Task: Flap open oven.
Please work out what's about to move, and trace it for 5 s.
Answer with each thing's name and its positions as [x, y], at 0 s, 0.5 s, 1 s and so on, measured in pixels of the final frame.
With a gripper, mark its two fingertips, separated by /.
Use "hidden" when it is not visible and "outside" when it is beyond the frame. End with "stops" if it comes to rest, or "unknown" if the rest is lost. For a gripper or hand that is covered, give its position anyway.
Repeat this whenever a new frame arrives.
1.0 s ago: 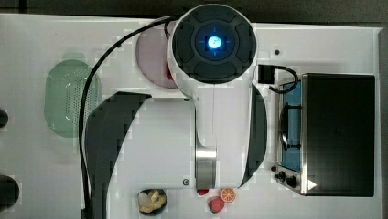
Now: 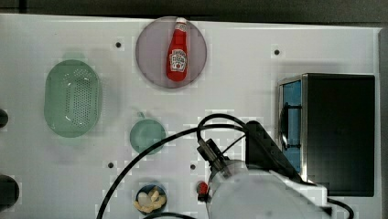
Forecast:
blue oven door with black handle: [292, 126] [292, 126] [292, 126] [292, 126] [292, 126] [292, 126] [292, 126] [292, 126] [292, 126] [276, 126] [260, 124]
gripper: [232, 180]/[215, 157] [228, 170]/[219, 158] [259, 154]/[248, 147] [294, 144]/[283, 140] [305, 137]/[293, 134] [301, 133]/[290, 131] [302, 128]/[291, 126] [298, 126]/[288, 126] [290, 125]/[280, 125] [264, 123]/[256, 123] [240, 130]/[233, 131]

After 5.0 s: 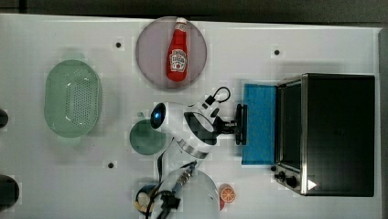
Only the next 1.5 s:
gripper: [239, 130]/[233, 131] [238, 132]/[231, 133] [233, 132]/[226, 131] [211, 110]/[203, 103]

